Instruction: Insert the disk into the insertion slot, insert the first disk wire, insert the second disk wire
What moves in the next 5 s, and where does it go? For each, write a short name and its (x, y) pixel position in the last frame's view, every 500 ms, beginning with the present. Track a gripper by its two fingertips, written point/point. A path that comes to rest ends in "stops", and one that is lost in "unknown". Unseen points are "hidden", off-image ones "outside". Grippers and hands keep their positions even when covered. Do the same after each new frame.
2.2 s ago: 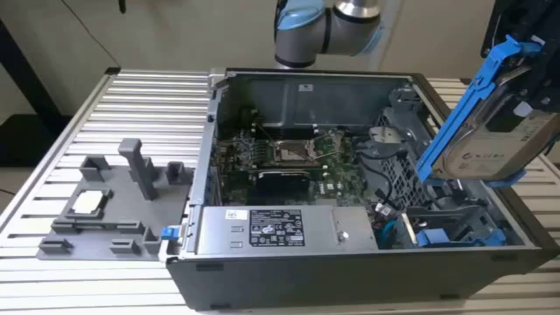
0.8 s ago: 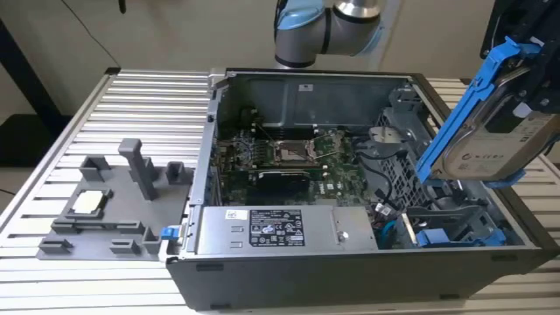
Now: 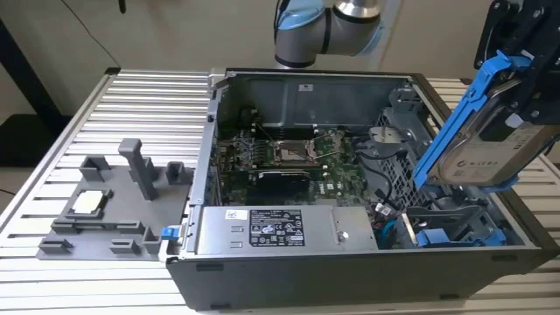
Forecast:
hard disk in blue caddy: (491, 131) (488, 139) (484, 146) (481, 153) (478, 160) (476, 166) (472, 173) (469, 178) (467, 183) (465, 187) (463, 191)
gripper: (476, 123)/(489, 139) (474, 128)/(487, 143) (474, 134)/(487, 149) (474, 141)/(488, 156) (474, 150)/(487, 166) (473, 157)/(486, 173) (470, 163)/(483, 180) (467, 168)/(480, 185) (464, 172)/(476, 188) (461, 175)/(473, 191) (458, 180)/(469, 196)

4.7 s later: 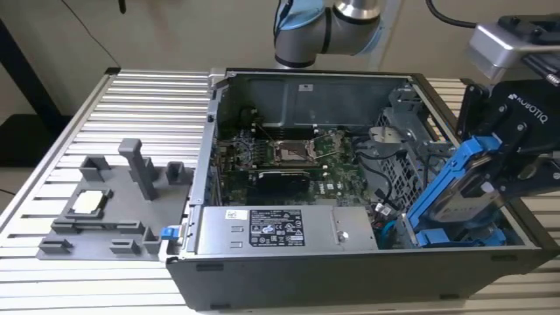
hard disk in blue caddy: (464, 188) (462, 192) (460, 197) (458, 201) (457, 205) (455, 208) (454, 210) (453, 213) (452, 214) (452, 214) (447, 224)
gripper: (460, 177)/(472, 193) (457, 182)/(468, 198) (454, 187)/(465, 203) (451, 192)/(461, 207) (448, 196)/(458, 212) (444, 200)/(454, 216) (443, 202)/(453, 218) (443, 202)/(453, 218) (442, 199)/(455, 220) (444, 196)/(457, 217) (443, 193)/(460, 219)

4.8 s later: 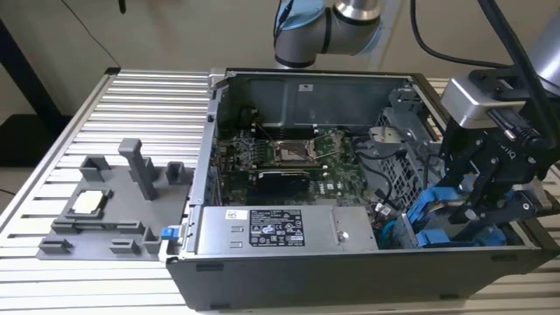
hard disk in blue caddy: (449, 220) (444, 229) (441, 234) stops
gripper: (444, 196)/(457, 217) (444, 188)/(464, 219) (452, 177)/(474, 208) (460, 167)/(483, 198) (461, 166)/(484, 197) (470, 163)/(494, 193) (480, 159)/(505, 189) (486, 159)/(512, 188) (487, 157)/(513, 186) (478, 150)/(502, 177) (473, 150)/(496, 176)

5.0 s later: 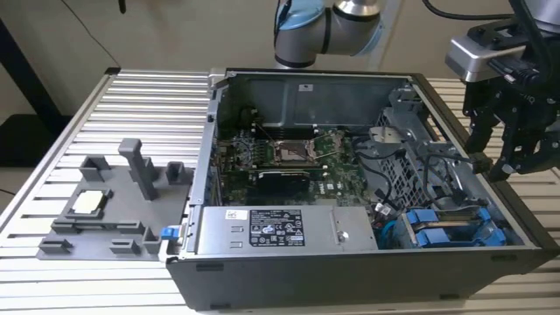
gripper: (473, 150)/(496, 176) (474, 151)/(498, 176) (474, 153)/(497, 178) (473, 154)/(497, 179) (473, 154)/(497, 179) (477, 159)/(491, 175) (481, 164)/(487, 170) (481, 164)/(487, 170) (481, 164)/(486, 170) (481, 164)/(486, 170) (483, 170)/(488, 175)

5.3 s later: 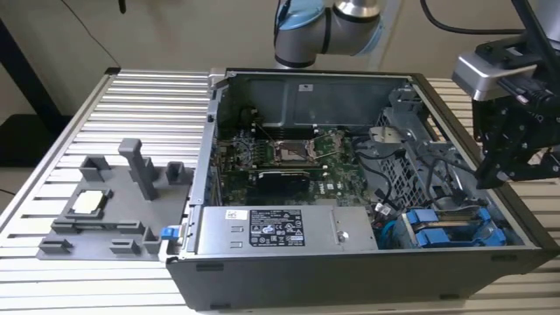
gripper: (486, 176)/(491, 182) (490, 186)/(495, 192) (490, 191)/(495, 198) (485, 187)/(490, 193) (481, 181)/(485, 187) (479, 182)/(483, 188) (482, 183)/(486, 189) (480, 186)/(484, 192) (476, 191)/(480, 197) (473, 196)/(477, 202) (470, 199)/(474, 205)

